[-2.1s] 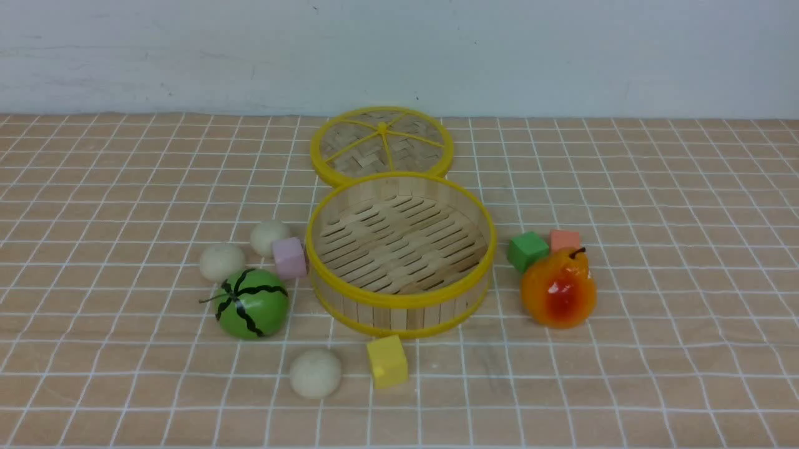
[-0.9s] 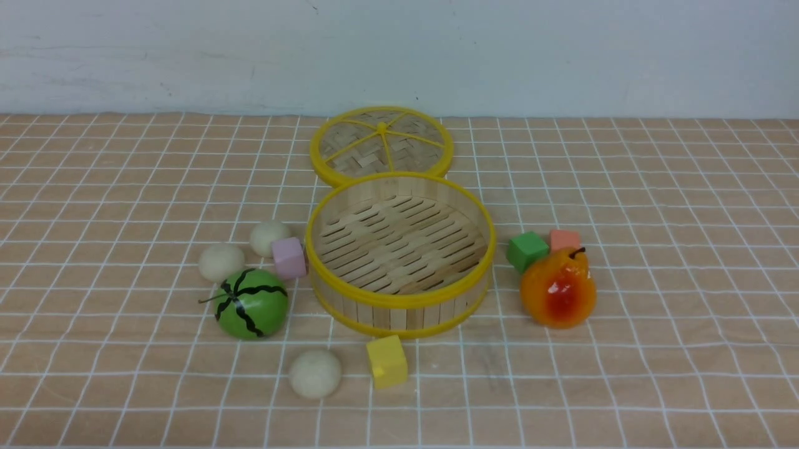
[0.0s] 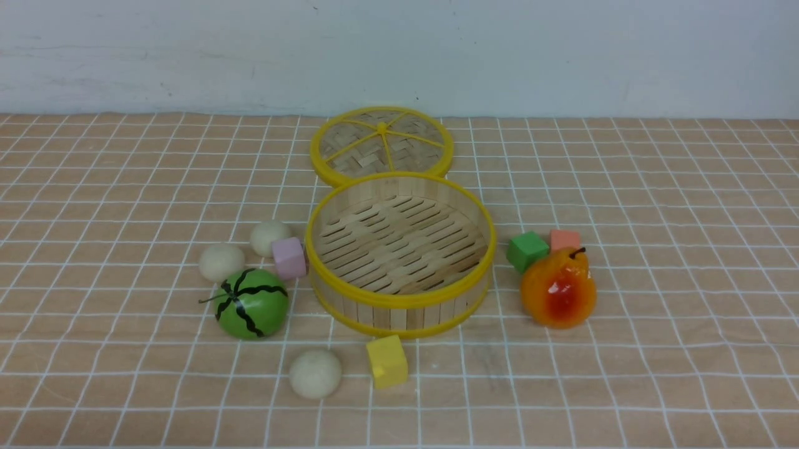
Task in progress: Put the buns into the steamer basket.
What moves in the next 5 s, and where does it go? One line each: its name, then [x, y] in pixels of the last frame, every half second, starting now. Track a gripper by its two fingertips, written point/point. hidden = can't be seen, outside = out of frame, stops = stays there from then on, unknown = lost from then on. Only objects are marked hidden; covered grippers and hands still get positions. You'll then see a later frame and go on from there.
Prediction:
white bun: [315, 374] [315, 374] [315, 374] [315, 374] [315, 374] [315, 374] [315, 375] [313, 364] [328, 291] [358, 218] [366, 241]
robot's left gripper: outside outside outside [89, 295]/[103, 287] [238, 315]/[255, 312] [308, 354]/[334, 353] [316, 363]/[335, 363] [323, 369]/[323, 369] [325, 288]/[325, 288] [370, 211]/[370, 211] [384, 259]/[389, 259]

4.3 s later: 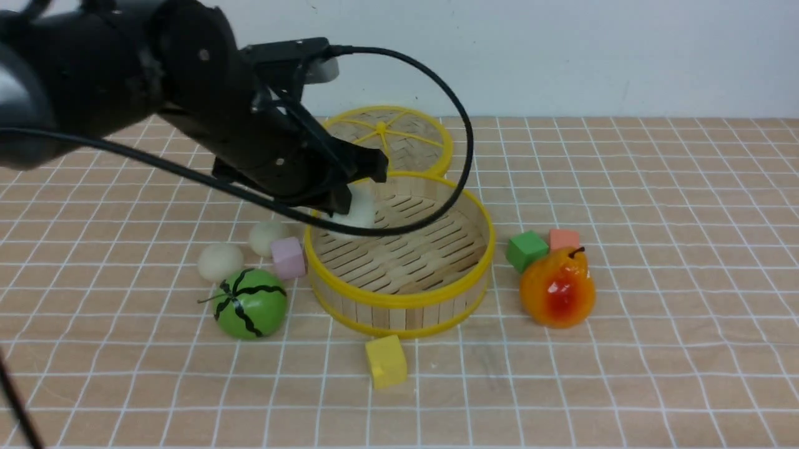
white bun: [355, 210] [363, 232] [371, 254] [378, 272] stops
white bun: [221, 263] [221, 263] [221, 263] [221, 263] [221, 263] [221, 263] [221, 263] [220, 262] [249, 203] [325, 205] [371, 227]
robot's left gripper: [355, 197]/[355, 197] [385, 250]/[386, 250] [376, 262]/[401, 259] [360, 203]/[402, 198] [232, 147]/[241, 145] [157, 190]/[159, 189] [211, 237]/[229, 234] [220, 256]/[232, 253] [235, 191]/[235, 191] [376, 184]/[377, 184] [362, 213]/[391, 208]

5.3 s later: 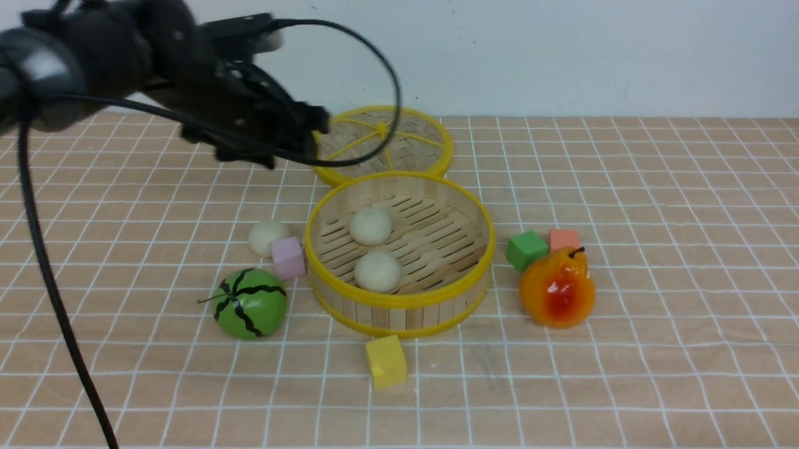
white bun: [270, 238] [270, 238] [269, 238] [272, 215] [362, 178] [435, 229] [443, 242] stops
robot's left gripper: [283, 154]/[322, 147] [262, 207]/[285, 203] [264, 234]/[285, 230] [273, 229]/[274, 229] [367, 145]/[367, 145] [449, 229]/[457, 229] [422, 190]/[462, 190] [309, 32]/[314, 31] [89, 292]/[89, 292] [43, 336]/[43, 336] [18, 290]/[18, 290]

